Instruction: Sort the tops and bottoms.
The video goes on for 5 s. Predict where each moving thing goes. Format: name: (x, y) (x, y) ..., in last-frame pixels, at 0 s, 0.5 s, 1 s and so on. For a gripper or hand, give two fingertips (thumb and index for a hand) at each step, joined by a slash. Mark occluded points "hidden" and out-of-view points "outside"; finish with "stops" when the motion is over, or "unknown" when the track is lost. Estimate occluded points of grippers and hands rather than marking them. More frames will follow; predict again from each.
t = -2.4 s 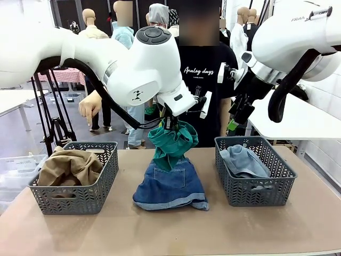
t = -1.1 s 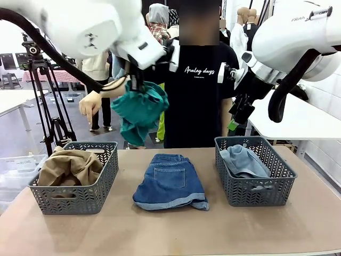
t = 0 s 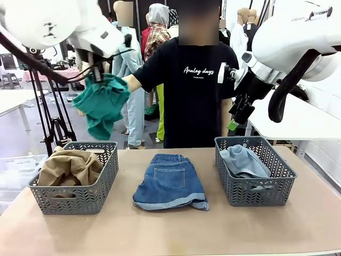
teal green top: (102, 103) (90, 116) (78, 129) (67, 142) (66, 155) (65, 168) (67, 174) (70, 175) stops
hand on the left: (90, 115)/(87, 124) (114, 126)/(112, 134) (139, 137)/(136, 144) (163, 148)/(161, 154) (162, 149)/(160, 155) (161, 150)/(159, 156) (159, 151)/(157, 157) (155, 151)/(152, 157) (151, 150)/(149, 156) (149, 149)/(147, 155) (147, 148)/(145, 154)
hand on the right: (222, 148)/(224, 154) (222, 148)/(224, 154) (222, 148)/(224, 155) (223, 149)/(225, 155) (222, 149)/(224, 155) (220, 148)/(222, 155) (217, 148)/(219, 154) (212, 147)/(214, 153) (210, 146)/(212, 152) outside outside
robot's left gripper: (104, 83)/(104, 82) (67, 111)/(67, 109) (65, 115)/(65, 114) (67, 124)/(66, 123) (65, 148)/(64, 147) (65, 160)/(64, 159) (70, 169)/(70, 168) (75, 168)/(73, 165) (79, 168)/(72, 158) (82, 163)/(73, 152) (84, 158)/(74, 148)

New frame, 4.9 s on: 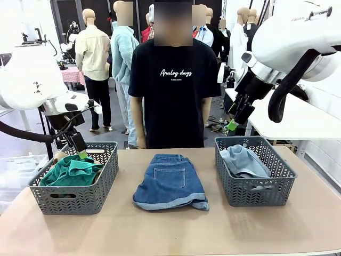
robot's left gripper: (84, 158)/(74, 147) (84, 159)/(74, 148) (84, 159)/(74, 148) (84, 159)/(74, 148) (87, 160)/(78, 148) (98, 162)/(97, 144) (83, 150)/(84, 132) stops
robot's right gripper: (231, 115)/(230, 129) (231, 115)/(230, 129) (231, 115)/(230, 129) (231, 115)/(230, 129) (231, 115)/(230, 129) (231, 115)/(230, 129) (231, 115)/(230, 129) (231, 113)/(229, 127) (203, 114)/(202, 130) (182, 137)/(183, 150) (181, 136)/(182, 149)

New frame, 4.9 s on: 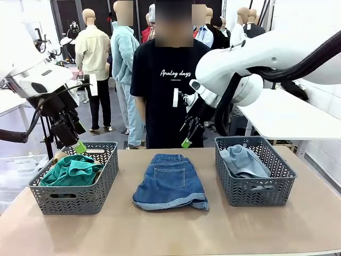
robot's right gripper: (182, 133)/(183, 147) (163, 145)/(165, 158) (150, 157)/(154, 170) (150, 164)/(155, 177) (149, 168)/(154, 182) (149, 177)/(153, 191) (147, 178)/(152, 192) (148, 183)/(151, 191) (149, 186)/(150, 188) (149, 182)/(149, 183) (152, 171)/(152, 173)

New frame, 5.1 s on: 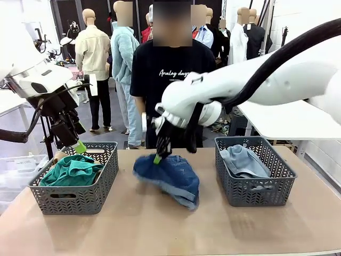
dark blue denim shorts: (170, 178) (178, 151) (179, 126) (179, 120) (180, 120) (179, 121) (179, 121) (178, 121) (178, 121) (189, 114) (217, 96)
hand on the right: outside outside outside outside outside outside outside (253, 90)/(257, 100) (249, 99)/(254, 111) (251, 101)/(256, 113) (256, 103)/(259, 115)
robot's right gripper: (155, 161)/(155, 163) (172, 125)/(172, 126) (173, 99)/(173, 101) (175, 93)/(175, 94) (174, 94)/(174, 95) (174, 94)/(174, 95) (174, 94)/(174, 95) (174, 94)/(174, 95) (174, 94)/(174, 95) (180, 84)/(179, 86) (214, 53)/(214, 54)

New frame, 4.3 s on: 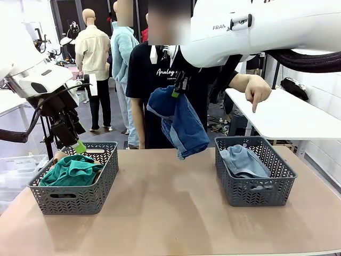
dark blue denim shorts: (178, 121) (206, 103) (229, 93) (239, 108) (249, 124) (257, 138) (260, 151) (259, 159) (259, 160) (259, 157) (259, 157)
hand on the left: (147, 151)/(145, 157) (150, 151)/(148, 156) (153, 150)/(150, 156) (154, 149)/(152, 155) (155, 149)/(153, 154) outside outside outside outside outside outside
hand on the right: (249, 100)/(254, 113) (254, 102)/(258, 115) (255, 106)/(258, 118) (241, 117)/(244, 126) (227, 128)/(230, 134) outside outside outside outside outside outside
robot's right gripper: (174, 94)/(174, 95) (199, 58)/(199, 59) (236, 66)/(235, 67) (256, 97)/(255, 98) (254, 98)/(253, 99) (259, 113)/(258, 114) (251, 126)/(250, 126) (247, 147)/(246, 148) (247, 145)/(245, 146) (254, 133)/(246, 137) (258, 130)/(245, 137)

